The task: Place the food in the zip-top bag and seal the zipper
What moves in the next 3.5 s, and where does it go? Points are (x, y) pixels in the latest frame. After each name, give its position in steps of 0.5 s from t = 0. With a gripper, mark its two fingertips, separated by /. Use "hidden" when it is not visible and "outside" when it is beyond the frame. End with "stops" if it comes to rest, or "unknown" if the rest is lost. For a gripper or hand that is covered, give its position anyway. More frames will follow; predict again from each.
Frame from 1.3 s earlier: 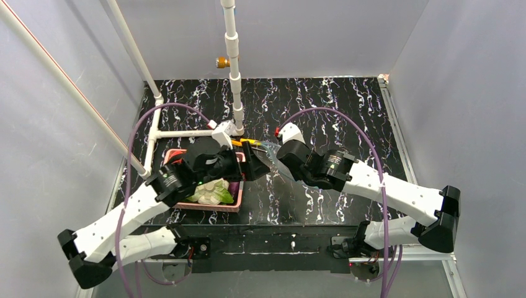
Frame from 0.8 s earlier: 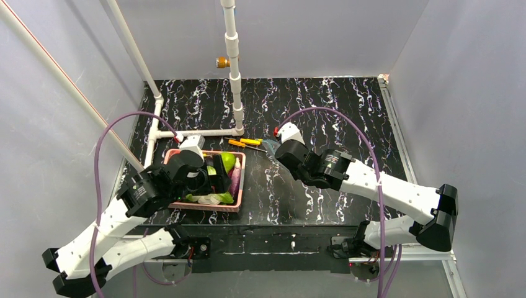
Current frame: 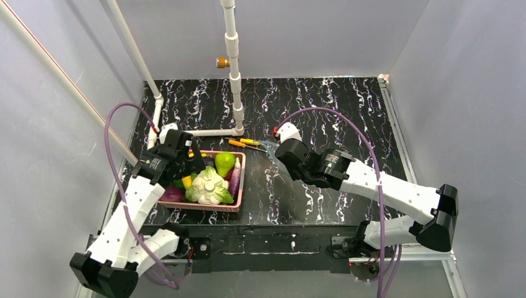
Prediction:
yellow banana: (188, 167) (188, 167) (191, 167) (193, 167) (191, 164) (185, 154) (204, 157) (227, 162)
clear zip-top bag: (287, 165) (285, 165) (284, 165) (284, 167) (284, 167) (282, 166) (278, 156) (273, 144)
robot's left gripper: (174, 172)/(198, 165) (180, 177)/(195, 172) (186, 179)/(193, 176) (185, 181)/(197, 177) (186, 178)/(192, 176) (179, 166)/(186, 164) (203, 166)/(209, 165) (224, 175)/(230, 176)
robot's right gripper: (294, 164)/(294, 164) (292, 166)/(292, 166) (290, 166)/(290, 166) (290, 167)/(290, 167) (288, 167)/(288, 167) (287, 166)/(287, 166) (284, 162)/(284, 162) (290, 144)/(290, 144)

